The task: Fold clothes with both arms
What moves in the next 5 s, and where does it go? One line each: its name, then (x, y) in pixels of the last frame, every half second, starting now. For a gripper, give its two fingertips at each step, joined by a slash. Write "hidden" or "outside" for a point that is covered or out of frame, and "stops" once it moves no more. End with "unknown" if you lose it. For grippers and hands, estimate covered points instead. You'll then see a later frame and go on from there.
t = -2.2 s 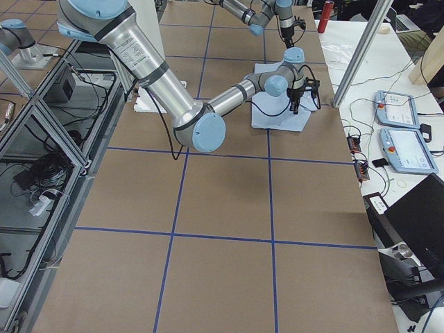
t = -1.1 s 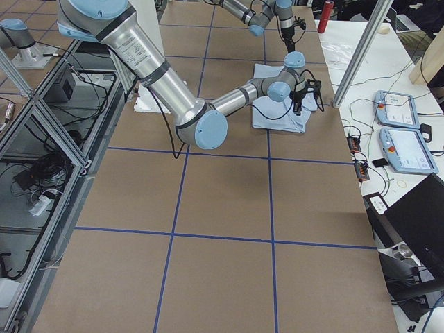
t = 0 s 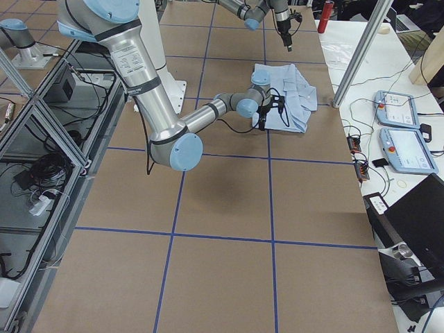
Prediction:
light blue shirt: (282, 99) (282, 99) (282, 99) (282, 99) (282, 99) (282, 99) (282, 98) (282, 98) (272, 104) (252, 116) (232, 122)
robot's right gripper: (265, 116)/(263, 130) (258, 120)/(257, 131) (258, 122)/(258, 128) (259, 124)/(259, 130) (260, 125)/(259, 130) (258, 123)/(258, 130) (258, 125)/(258, 128) (257, 122)/(257, 122) (243, 126)/(243, 126) (214, 132)/(214, 132) (173, 122)/(173, 122)

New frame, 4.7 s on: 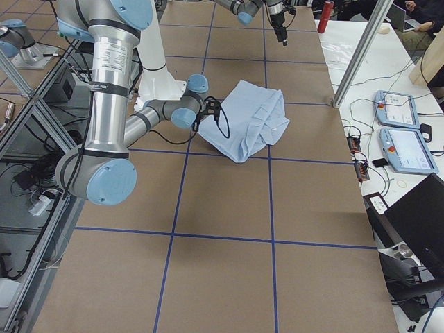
light blue shirt: (245, 120) (224, 124) (216, 125) (216, 125) (216, 125) (216, 125) (216, 125) (216, 125) (223, 121) (235, 114) (248, 107)
robot's left gripper: (281, 43)/(285, 46) (280, 42)/(284, 46) (273, 47)/(277, 51) (247, 66)/(252, 70) (231, 80)/(236, 86) (232, 84)/(237, 90) (233, 86)/(236, 90) (234, 88)/(235, 89) (242, 84)/(242, 84) (264, 74)/(264, 74) (285, 81)/(285, 81)
robot's right gripper: (197, 129)/(197, 129) (164, 121)/(164, 121) (176, 111)/(176, 120) (208, 102)/(207, 118) (222, 102)/(221, 118) stops

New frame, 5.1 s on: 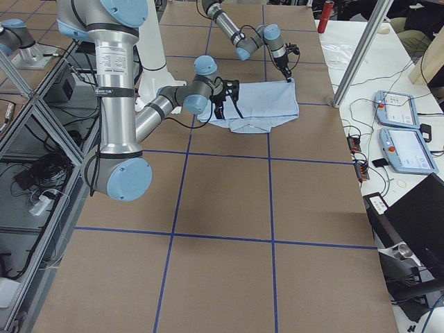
robot's left gripper: (289, 82)/(289, 82) (297, 82)/(297, 82) (298, 80)/(299, 81) (299, 69)/(304, 74) (283, 57)/(287, 61) (269, 45)/(272, 49) (267, 44)/(270, 49) (266, 45)/(269, 50) (264, 47)/(267, 52) stops
robot's right gripper: (224, 102)/(223, 118) (224, 102)/(223, 118) (225, 101)/(223, 117) (227, 99)/(226, 115) (226, 101)/(226, 115) (222, 104)/(223, 114) (219, 109)/(221, 118) (219, 111)/(223, 120) (221, 123)/(225, 132) (222, 129)/(226, 138) (236, 107)/(241, 117)

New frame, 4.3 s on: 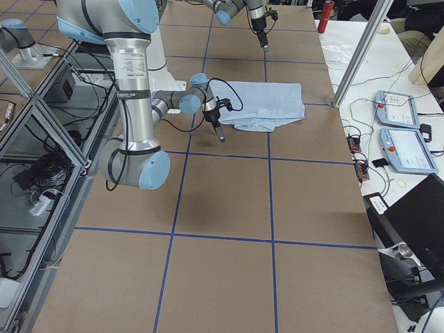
robot's left gripper: (263, 48)/(266, 52) (263, 48)/(266, 53) (258, 52)/(261, 57) (228, 72)/(232, 77) (214, 79)/(217, 85) (212, 79)/(215, 85) (210, 82)/(212, 87) (210, 83)/(212, 87) (210, 83)/(210, 83) (209, 80)/(209, 80) (209, 78)/(209, 78)
robot's right gripper: (219, 133)/(223, 141) (230, 115)/(235, 124) (238, 100)/(242, 110) (232, 93)/(234, 105) (230, 91)/(231, 104) (230, 91)/(230, 103) (230, 90)/(230, 103) (229, 90)/(230, 103) (229, 89)/(229, 102) (223, 92)/(220, 104) (212, 100)/(204, 111)

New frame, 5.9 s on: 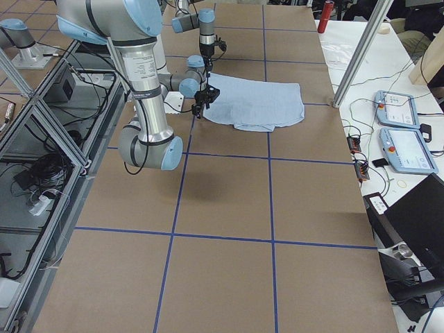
light blue shirt: (253, 103) (253, 103) (253, 103) (253, 103) (253, 103) (250, 102) (248, 100) (241, 99) (232, 98) (238, 98) (243, 98)
robot's left gripper: (209, 78)/(209, 78) (209, 77)/(209, 78) (209, 77)/(209, 77) (209, 77)/(209, 77) (209, 77)/(210, 78) (210, 77)/(210, 77) (208, 70)/(208, 70) (194, 62)/(194, 62) (195, 58)/(195, 59) (219, 57)/(219, 57) (240, 63)/(240, 63)
robot's right gripper: (208, 109)/(199, 118) (207, 108)/(199, 117) (208, 108)/(200, 118) (208, 109)/(200, 118) (205, 112)/(204, 114) (206, 107)/(206, 107) (206, 100)/(206, 100) (195, 89)/(194, 89) (195, 84)/(195, 84) (220, 85)/(220, 85) (246, 90)/(246, 90)

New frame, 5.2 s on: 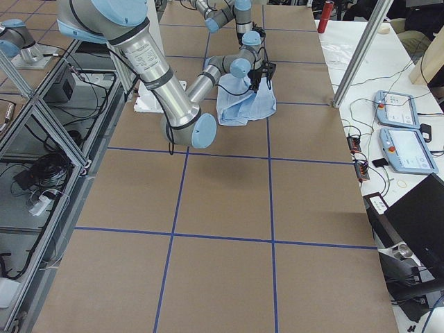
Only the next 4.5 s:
robot's left gripper: (247, 67)/(248, 67) (260, 70)/(260, 70) (263, 72)/(263, 72) (265, 72)/(265, 72) (265, 72)/(266, 72) (265, 65)/(272, 69) (269, 56)/(276, 60) (275, 31)/(278, 37) (275, 8)/(273, 16) outside/(260, 1)
robot's right gripper: (256, 93)/(256, 93) (266, 98)/(266, 98) (269, 100)/(269, 100) (271, 99)/(271, 99) (273, 99)/(273, 99) (280, 94)/(277, 103) (286, 98)/(282, 111) (285, 120)/(285, 133) (275, 152)/(280, 168) (255, 188)/(263, 208)

